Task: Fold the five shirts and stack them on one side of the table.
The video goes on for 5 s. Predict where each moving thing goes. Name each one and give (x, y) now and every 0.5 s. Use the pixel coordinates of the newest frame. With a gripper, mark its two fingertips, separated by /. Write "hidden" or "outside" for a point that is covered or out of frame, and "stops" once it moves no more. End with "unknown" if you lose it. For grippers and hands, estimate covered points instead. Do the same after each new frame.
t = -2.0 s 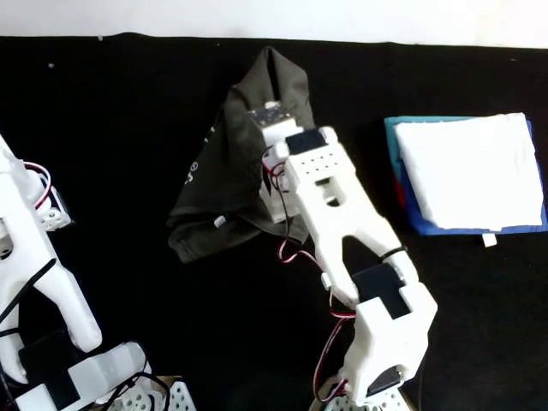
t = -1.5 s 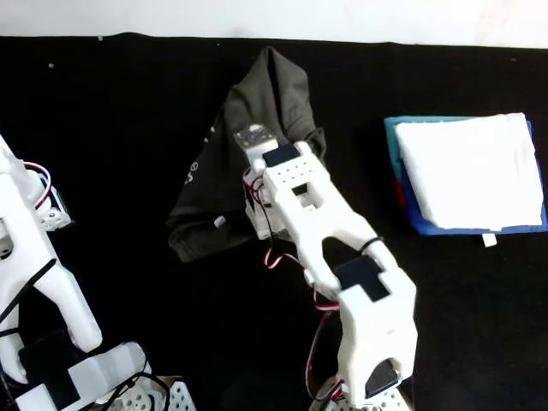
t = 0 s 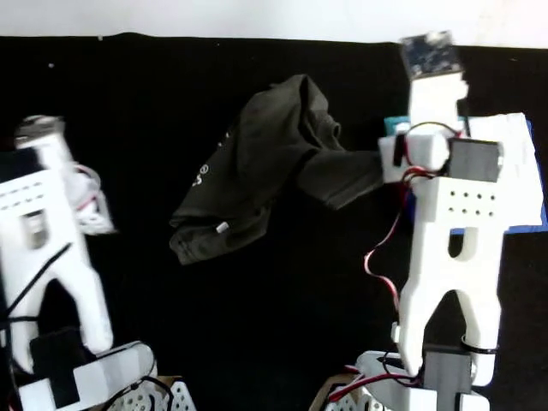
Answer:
dark green printed T-shirt: (271, 170) (279, 177) (279, 177) (279, 177) (279, 177) (286, 172) (340, 179) (339, 182) (316, 171) (292, 160) (282, 179)
left gripper: (116, 231)/(101, 231) (194, 250)/(174, 241) (196, 249)/(176, 242) (194, 248)/(182, 244) (193, 248)/(183, 244) (181, 220)/(168, 216) (237, 250)/(216, 238) (265, 253)/(244, 240) (219, 209)/(203, 201) (173, 165)/(162, 163) (152, 190)/(144, 190)
right gripper: (390, 166)/(400, 166) (414, 171)/(440, 174) (337, 241)/(364, 235) (354, 251)/(379, 246) (360, 255)/(372, 252) (408, 184)/(419, 184) (456, 171)/(467, 173) (451, 177)/(462, 179) (445, 158)/(456, 159) (439, 139)/(450, 140) (419, 174)/(429, 174)

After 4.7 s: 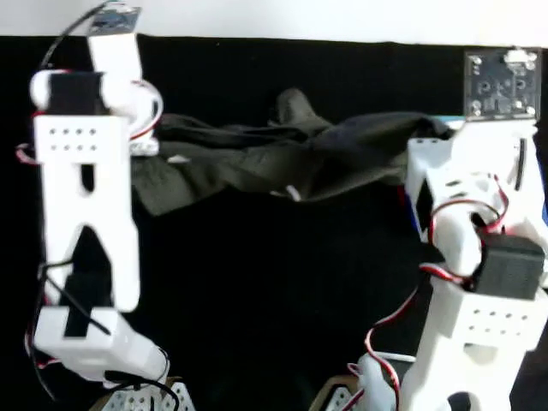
dark green printed T-shirt: (283, 156) (281, 195) (284, 211) (289, 212) (289, 212) (283, 210) (263, 203) (261, 204) (260, 205) stops
left gripper: (154, 147)/(146, 147) (151, 218)/(142, 218) (186, 236)/(172, 232) (247, 218)/(224, 207) (272, 228)/(255, 218) (241, 209)/(234, 205) (160, 163)/(150, 160) (178, 197)/(164, 190) (197, 231)/(179, 221) (213, 265)/(192, 252) (216, 299)/(199, 287)
right gripper: (437, 131)/(448, 132) (407, 203)/(417, 202) (398, 249)/(408, 248) (404, 280)/(414, 279) (404, 280)/(413, 280) (404, 274)/(414, 273) (410, 251)/(419, 250) (412, 240)/(421, 239) (414, 230)/(424, 229) (416, 222)/(426, 221) (416, 222)/(426, 221)

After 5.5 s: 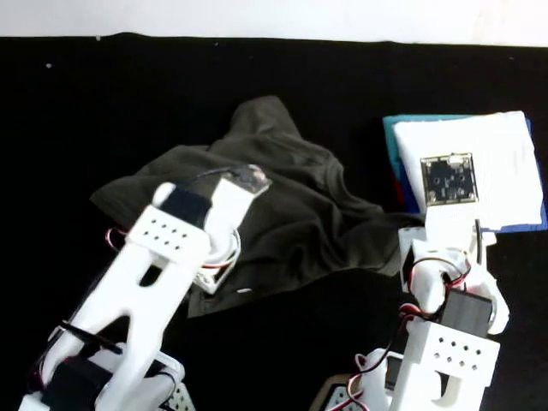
dark green printed T-shirt: (259, 209) (259, 209) (257, 212) (257, 212) (257, 212) (268, 188) (278, 168) (276, 193) (273, 219) (262, 199) (248, 157)
left gripper: (207, 295)/(188, 283) (226, 295)/(205, 283) (207, 325)/(196, 319) (210, 323)/(201, 317) (213, 321)/(205, 315) (178, 261)/(169, 257) (133, 200)/(123, 198) (90, 196)/(80, 195) (48, 192)/(37, 191) (51, 141)/(41, 141) (88, 78)/(78, 78)
right gripper: (417, 221)/(426, 220) (418, 218)/(427, 218) (418, 218)/(427, 218) (418, 218)/(427, 218) (418, 218)/(427, 218) (434, 172)/(444, 172) (456, 123)/(467, 124) (490, 111)/(501, 113) (523, 99)/(534, 102) (487, 55)/(498, 57) (410, 7)/(422, 7)

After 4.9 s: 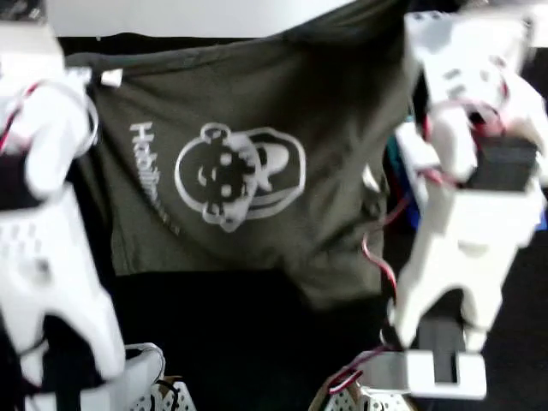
dark green printed T-shirt: (248, 158) (248, 154) (248, 174) (246, 174) (243, 173) (240, 174) (238, 180) stops
left gripper: (79, 75)/(68, 75) (123, 86)/(114, 86) (138, 124)/(128, 124) (132, 119)/(122, 120) (127, 111)/(118, 112) (113, 98)/(99, 101) (74, 103)/(50, 108) (103, 168)/(79, 170) (127, 227)/(103, 226) (129, 254)/(113, 252) (121, 254)/(110, 253)
right gripper: (420, 2)/(432, 2) (374, 30)/(384, 29) (356, 80)/(366, 80) (353, 86)/(363, 84) (350, 91)/(361, 89) (351, 90)/(369, 89) (358, 84)/(385, 83) (364, 102)/(392, 100) (357, 150)/(384, 143) (343, 208)/(368, 199) (331, 238)/(355, 229)

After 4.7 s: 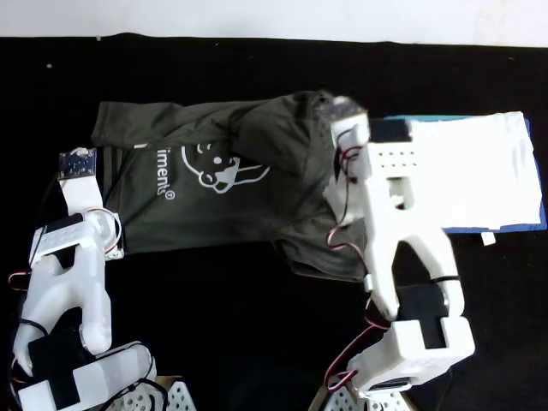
dark green printed T-shirt: (236, 180) (236, 180) (236, 180) (236, 179) (236, 179) (236, 179) (220, 171) (204, 163) (235, 155) (278, 210) (280, 252)
left gripper: (121, 253)/(110, 253) (121, 255)/(110, 254) (122, 254)/(109, 253) (126, 252)/(107, 251) (129, 250)/(104, 249) (130, 251)/(118, 250) (92, 203)/(81, 204) (54, 155)/(43, 158) (23, 121)/(13, 125) (13, 155)/(2, 160) (13, 192)/(2, 197)
right gripper: (340, 223)/(364, 214) (325, 249)/(349, 240) (321, 260)/(342, 252) (329, 254)/(344, 248) (337, 247)/(347, 244) (337, 250)/(348, 247) (353, 176)/(363, 173) (368, 103)/(379, 100) (456, 74)/(472, 73) (521, 158)/(536, 161) (533, 176)/(546, 179)

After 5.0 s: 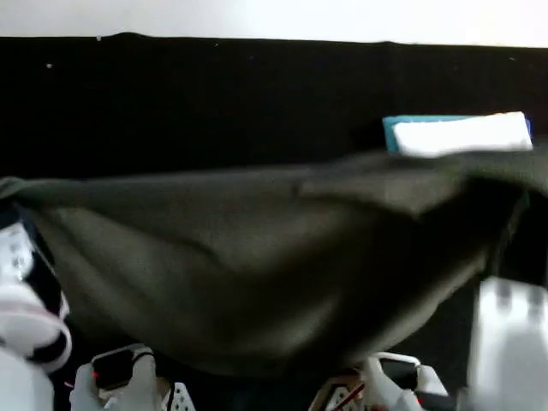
dark green printed T-shirt: (278, 253) (250, 167) (241, 165) (235, 176) (235, 182) (235, 188) (234, 191) (233, 191) (232, 191) (232, 189) (233, 182)
left gripper: (13, 193)/(3, 198) (47, 114)/(37, 118) (83, 110)/(74, 112) (111, 140)/(102, 141) (107, 170)/(97, 171) (113, 213)/(104, 214) (120, 230)/(108, 230) (112, 208)/(93, 209) (123, 184)/(101, 185) (133, 174)/(123, 174) (126, 168)/(117, 169)
right gripper: (533, 171)/(546, 175) (429, 22)/(444, 20) (369, 56)/(381, 54) (332, 114)/(342, 111) (336, 152)/(346, 149) (341, 189)/(351, 186) (344, 214)/(356, 210) (347, 202)/(367, 196) (327, 176)/(351, 168) (312, 161)/(324, 157) (319, 149)/(330, 146)

